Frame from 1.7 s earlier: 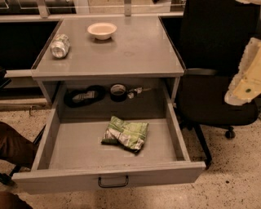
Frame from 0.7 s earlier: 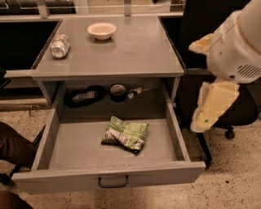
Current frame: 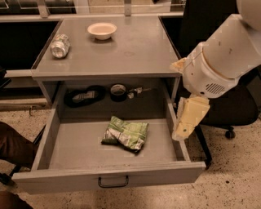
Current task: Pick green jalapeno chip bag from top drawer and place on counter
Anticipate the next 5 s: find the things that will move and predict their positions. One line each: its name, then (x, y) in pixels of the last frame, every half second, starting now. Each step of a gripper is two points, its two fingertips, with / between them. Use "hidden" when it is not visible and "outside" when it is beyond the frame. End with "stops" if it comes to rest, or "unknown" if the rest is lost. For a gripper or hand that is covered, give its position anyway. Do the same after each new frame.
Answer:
green jalapeno chip bag: (125, 134) (125, 134) (125, 134) (125, 134) (125, 134) (125, 134) (125, 134) (125, 134) (125, 134) (125, 134) (123, 128)
robot gripper: (177, 138)/(171, 67) (166, 139)/(158, 76) (154, 136)/(148, 77) (144, 133)/(142, 75) (143, 134)/(141, 76) (129, 136)/(126, 84) (124, 140)/(121, 93) (125, 144)/(124, 101) (127, 149)/(128, 106) (128, 149)/(129, 111) (126, 140)/(126, 119)

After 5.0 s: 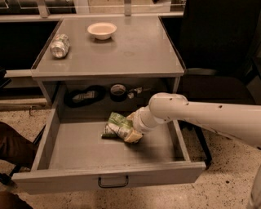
green jalapeno chip bag: (123, 128) (121, 128) (117, 110) (112, 89) (111, 80) (112, 68) (113, 46) (113, 33) (111, 35) (110, 41) (110, 47)
robot gripper: (126, 140)/(126, 119) (128, 131)/(127, 119) (126, 110)/(123, 99) (122, 89)/(119, 77) (122, 80)/(118, 67) (122, 67)/(118, 54) (123, 45)/(120, 33) (122, 31)/(120, 20) (119, 33)/(117, 23) (117, 38)/(115, 29) (117, 46)/(116, 37)

